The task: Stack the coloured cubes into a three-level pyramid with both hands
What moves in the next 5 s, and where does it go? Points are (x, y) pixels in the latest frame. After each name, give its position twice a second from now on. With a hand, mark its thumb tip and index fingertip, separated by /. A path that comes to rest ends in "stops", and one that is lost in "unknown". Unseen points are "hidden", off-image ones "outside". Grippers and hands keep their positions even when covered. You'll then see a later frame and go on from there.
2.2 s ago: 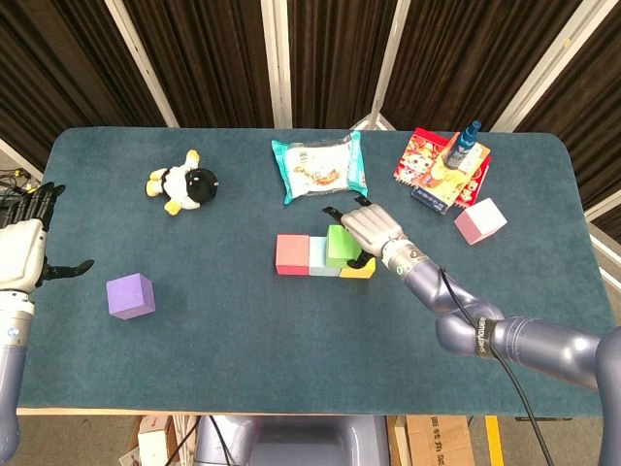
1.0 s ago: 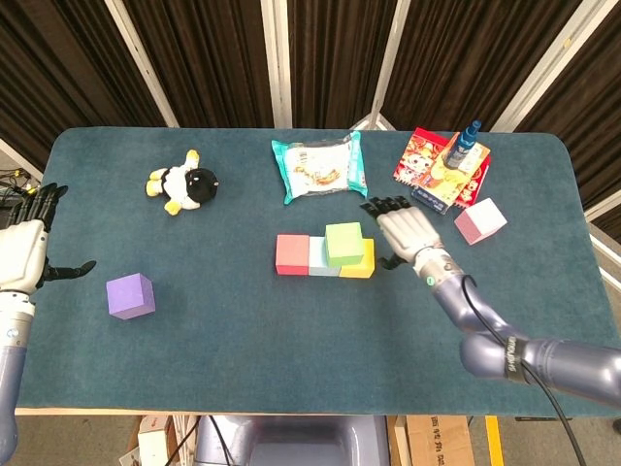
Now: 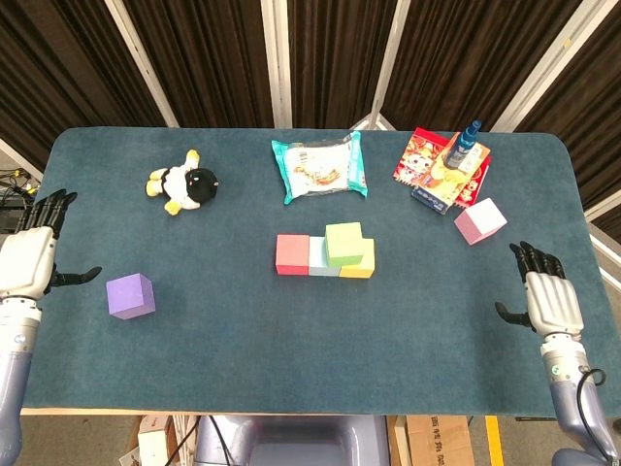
purple cube: (131, 296) (131, 296) (131, 296) (131, 296) (131, 296) (140, 289) (172, 263) (231, 236) (276, 235) (294, 238) (301, 240)
left robot hand: (101, 268)/(77, 193) (103, 288)/(84, 215) (110, 313)/(97, 244) (117, 321)/(106, 255) (124, 319)/(115, 259) (135, 308)/(130, 253) (166, 282)/(164, 224) (224, 255)/(229, 196) (269, 251)/(277, 195) (286, 254)/(296, 199) (294, 255)/(306, 201)
right robot hand: (496, 304)/(510, 245) (490, 308)/(504, 249) (487, 307)/(502, 248) (486, 306)/(502, 248) (485, 307)/(500, 248) (484, 308)/(498, 250) (484, 307)/(498, 249) (486, 304)/(503, 246) stops

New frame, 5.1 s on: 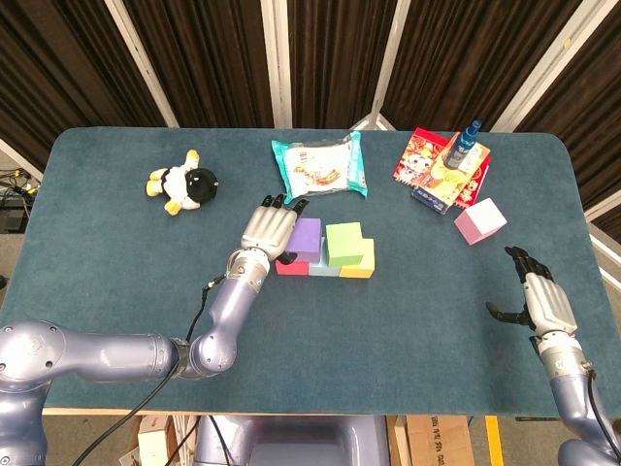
left robot hand: (296, 255)/(308, 201) (299, 257)/(311, 204) (301, 258)/(313, 204) (302, 259)/(314, 205) (301, 261)/(314, 207) (298, 263)/(311, 201) (289, 264)/(301, 193) (213, 259)/(204, 183) (138, 275)/(122, 198) (113, 282)/(93, 206) (114, 282)/(93, 208)
right robot hand: (486, 303)/(506, 248) (485, 303)/(504, 249) (485, 303)/(504, 249) (485, 303)/(503, 249) (484, 304)/(503, 249) (482, 306)/(499, 251) (479, 309)/(494, 253) (470, 319)/(480, 263) (464, 319)/(473, 261) (436, 315)/(442, 257) (401, 309)/(405, 252)

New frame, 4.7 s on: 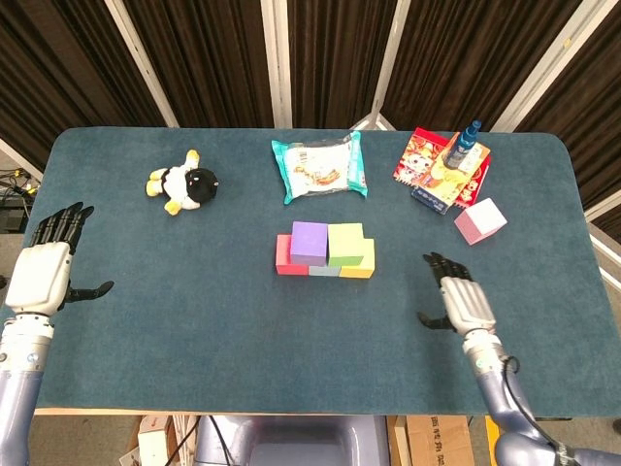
right robot hand: (418, 313)/(423, 255) (389, 307)/(393, 249) (375, 308)/(377, 251) (365, 310)/(367, 252) (362, 311)/(363, 253) (373, 306)/(374, 248) (415, 287)/(421, 229) (473, 254)/(485, 201) (471, 237)/(486, 191) (458, 234)/(474, 192) (459, 228)/(479, 186)

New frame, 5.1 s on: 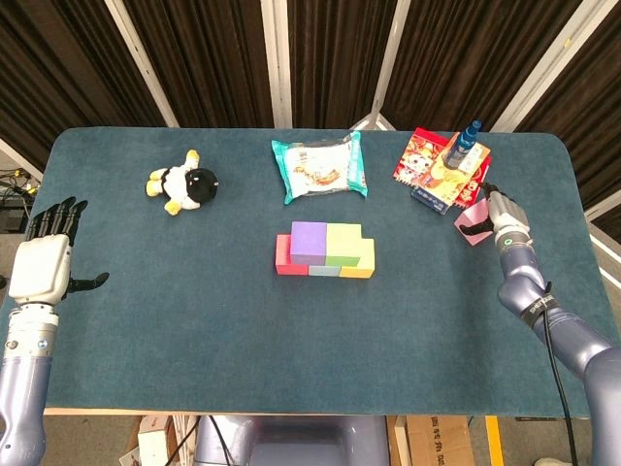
pink cube: (480, 221) (480, 221) (480, 221) (481, 216) (479, 200) (453, 191) (378, 203) (322, 224) stops
left robot hand: (109, 274)/(87, 202) (108, 275)/(87, 203) (108, 275)/(87, 203) (111, 275)/(90, 203) (110, 276)/(89, 204) (101, 279)/(80, 205) (79, 284)/(52, 209) (74, 284)/(48, 210) (71, 284)/(44, 211) stops
right robot hand: (460, 226)/(480, 184) (463, 227)/(482, 185) (473, 229)/(491, 187) (475, 226)/(493, 188) (474, 213)/(489, 172) (451, 210)/(455, 158) (384, 228)/(368, 170) (329, 247)/(307, 194) stops

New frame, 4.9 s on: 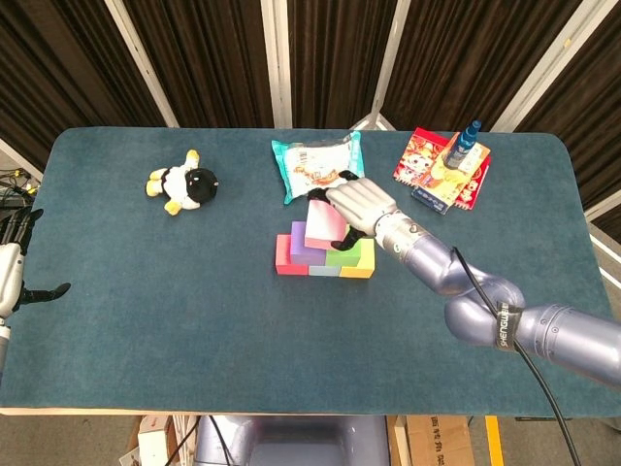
right robot hand: (331, 244)/(308, 197) (331, 244)/(306, 198) (336, 244)/(310, 199) (336, 246)/(311, 200) (335, 248)/(309, 203) (336, 249)/(310, 203) (338, 248)/(309, 197) (342, 248)/(312, 196) (344, 255)/(314, 204) (355, 257)/(324, 202) (372, 240)/(350, 178)

